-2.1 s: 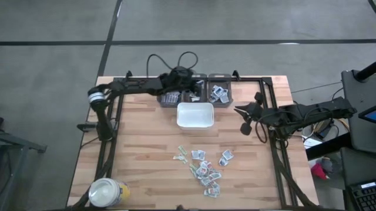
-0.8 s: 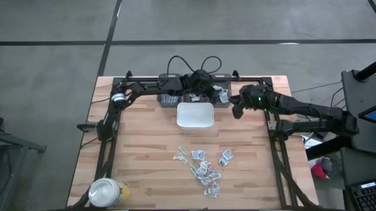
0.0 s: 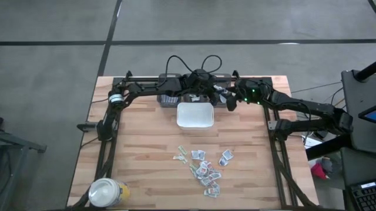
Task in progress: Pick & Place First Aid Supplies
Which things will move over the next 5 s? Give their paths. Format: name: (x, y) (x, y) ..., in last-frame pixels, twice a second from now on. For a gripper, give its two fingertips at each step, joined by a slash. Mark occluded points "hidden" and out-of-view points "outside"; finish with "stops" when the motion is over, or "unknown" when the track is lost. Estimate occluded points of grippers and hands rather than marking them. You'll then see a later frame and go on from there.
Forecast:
robot's left gripper: (220, 92)/(220, 92) (221, 93)/(221, 93) (221, 93)/(221, 93) (215, 87)/(218, 90) (199, 89)/(202, 92) (193, 97)/(196, 100) (185, 103)/(187, 107) (185, 114)/(186, 118) (185, 127)/(186, 131) (183, 131)/(184, 136) (169, 128)/(169, 133)
robot's right gripper: (221, 94)/(225, 89) (222, 92)/(224, 89) (223, 90)/(223, 90) (227, 87)/(227, 87) (222, 91)/(222, 91) (219, 92)/(219, 92) (217, 91)/(217, 90) (222, 95)/(223, 92) (228, 119)/(229, 118) (235, 148)/(236, 146) (231, 156)/(233, 153)

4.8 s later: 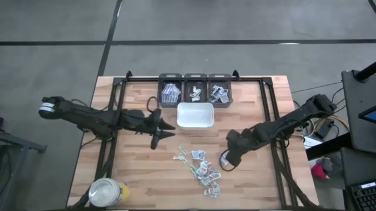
white and blue wipe packet: (227, 155) hidden hidden hidden hidden hidden (231, 138) (220, 112) (221, 93) (219, 93) hidden
robot's left gripper: (175, 129)/(175, 134) (162, 125)/(162, 130) (158, 122)/(157, 127) (158, 123)/(157, 127) (159, 125)/(159, 129) (162, 126)/(162, 131) (163, 127)/(163, 131) (164, 127)/(164, 131) (163, 121)/(164, 126) (161, 117)/(162, 121) (151, 108)/(152, 113)
robot's right gripper: (232, 153)/(234, 150) (231, 156)/(233, 154) (231, 157)/(233, 154) (231, 155)/(232, 154) (231, 147)/(231, 147) (215, 140)/(215, 140) (228, 138)/(228, 138) (220, 109)/(220, 109) (221, 90)/(221, 90) (222, 90)/(222, 90) (222, 94)/(222, 94)

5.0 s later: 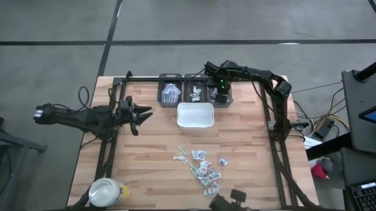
robot's left gripper: (151, 108)/(152, 113) (150, 110)/(152, 114) (150, 110)/(152, 115) (150, 110)/(152, 115) (151, 113)/(153, 117) (152, 114)/(153, 119) stops
robot's right gripper: (222, 94)/(222, 94) (221, 93)/(221, 93) (221, 93)/(222, 90) (224, 92)/(225, 88) (227, 116)/(228, 112) (229, 150)/(229, 147) (230, 156)/(231, 154) (225, 158)/(226, 155) (223, 160)/(224, 158) (223, 161)/(224, 159) (223, 158)/(224, 158)

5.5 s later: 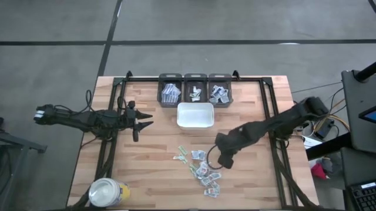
white and blue wipe packet: hidden (214, 115) hidden (222, 88) hidden hidden hidden hidden (220, 91) stops
robot's right gripper: (222, 155)/(222, 155) (217, 114)/(217, 114) (223, 81)/(223, 81) (221, 78)/(221, 78) (220, 88)/(220, 88) (219, 89)/(219, 89) (219, 89)/(221, 87) (215, 95)/(217, 93) (210, 133)/(210, 130) (201, 150)/(200, 147) (198, 159)/(197, 154)

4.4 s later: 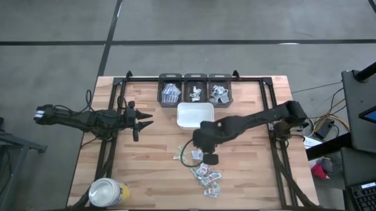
robot's right gripper: (201, 149)/(201, 146) (200, 158)/(199, 153) (194, 161)/(193, 156) (195, 161)/(194, 156) (195, 158)/(194, 155) (194, 156)/(194, 156) (193, 157)/(193, 157) (191, 157)/(191, 157) (193, 119)/(193, 119) (211, 80)/(211, 80) (219, 79)/(219, 79)

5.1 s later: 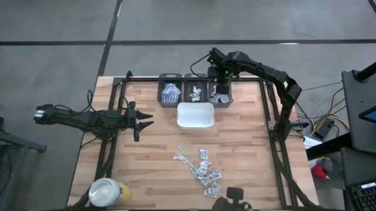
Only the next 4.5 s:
robot's right gripper: (219, 81)/(219, 81) (217, 88)/(217, 88) (217, 93)/(217, 93) (216, 92)/(216, 91) (219, 90)/(220, 86) (218, 112)/(218, 107) (213, 135)/(214, 131) (210, 148)/(212, 143) (202, 157)/(204, 153) (197, 155)/(200, 153)

